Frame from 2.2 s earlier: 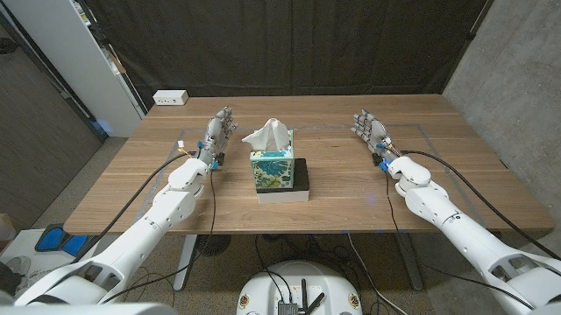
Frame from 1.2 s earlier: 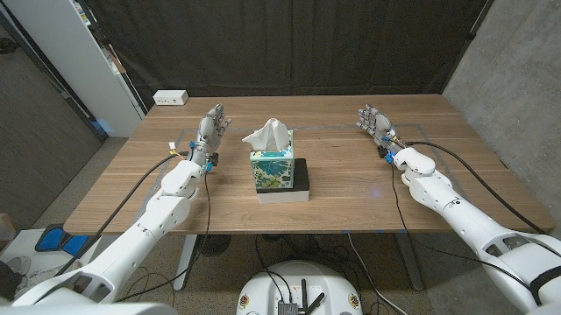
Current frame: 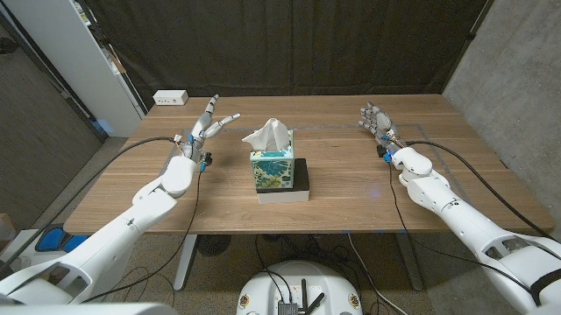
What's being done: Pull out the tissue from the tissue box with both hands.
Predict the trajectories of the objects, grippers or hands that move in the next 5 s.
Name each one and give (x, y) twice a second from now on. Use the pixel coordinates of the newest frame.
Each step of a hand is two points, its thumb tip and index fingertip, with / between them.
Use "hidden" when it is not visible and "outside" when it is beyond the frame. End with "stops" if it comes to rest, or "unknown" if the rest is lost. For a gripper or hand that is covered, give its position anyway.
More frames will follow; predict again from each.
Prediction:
left robot hand: (239, 115)/(216, 95) (240, 119)/(217, 99) (241, 123)/(218, 102) (242, 128)/(219, 105) (244, 133)/(221, 109) (245, 138)/(222, 112) (247, 143)/(223, 117) (248, 149)/(224, 123) (245, 157)/(224, 129) (245, 164)/(226, 135) (245, 171)/(228, 141)

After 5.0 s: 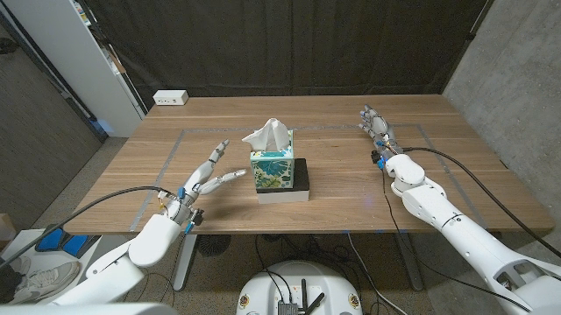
floral teal tissue box: (273, 161) (273, 161) (273, 161) (273, 161) (273, 161) (277, 162) (279, 163) (279, 159) (277, 152) (273, 144) (271, 140)
white tissue: (268, 136) (268, 136) (268, 136) (268, 136) (268, 136) (271, 137) (275, 138) (275, 134) (272, 125) (270, 117) (266, 112)
left robot hand: (245, 171)/(228, 141) (245, 174)/(229, 142) (247, 176)/(235, 142) (252, 174)/(244, 141) (258, 172)/(253, 141) (263, 175)/(260, 144) (266, 175)/(263, 145) (267, 171)/(263, 142) (266, 165)/(260, 136) (264, 159)/(257, 129) (262, 156)/(253, 126)

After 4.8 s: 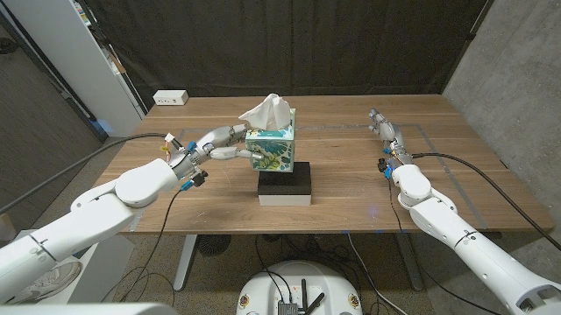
right robot hand: (377, 116)/(372, 109) (377, 117)/(372, 111) (379, 121)/(373, 114) (385, 125)/(379, 118) (392, 131)/(386, 123) (399, 137)/(393, 129) (404, 144)/(398, 135) (412, 150)/(406, 139) (417, 151)/(410, 140) (422, 152)/(415, 142) (426, 146)/(419, 135)

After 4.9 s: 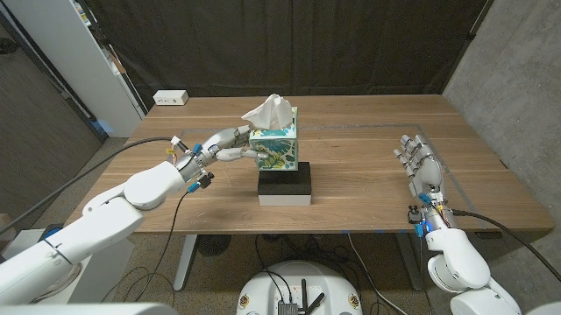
right robot hand: (425, 147)/(418, 136) (429, 139)/(422, 128) (436, 130)/(429, 119) (437, 121)/(429, 110) (432, 113)/(423, 104) (427, 106)/(417, 97) (422, 98)/(411, 90) (394, 89)/(395, 84) (387, 86)/(397, 75) (389, 87)/(402, 71) (387, 92)/(402, 73)

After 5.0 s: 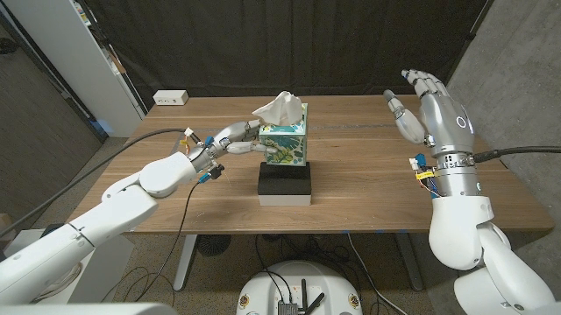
right robot hand: (387, 92)/(402, 73) (375, 96)/(392, 73) (360, 98)/(377, 74) (351, 98)/(366, 75) (341, 99)/(356, 75) (330, 98)/(343, 75) (317, 98)/(330, 74) (307, 101)/(316, 77) (300, 105)/(303, 81) (293, 109)/(294, 87) (291, 109)/(291, 93)

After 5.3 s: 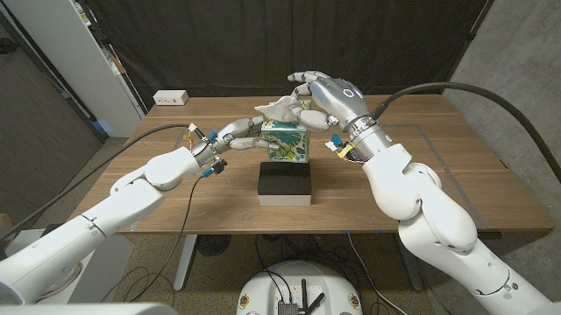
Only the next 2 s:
white tissue: (280, 108) (282, 108) (285, 103) (289, 97) (294, 90)
right robot hand: (291, 108)/(293, 96) (294, 105)/(293, 94) (297, 94)/(297, 85) (301, 81)/(302, 72) (306, 69)/(308, 59)

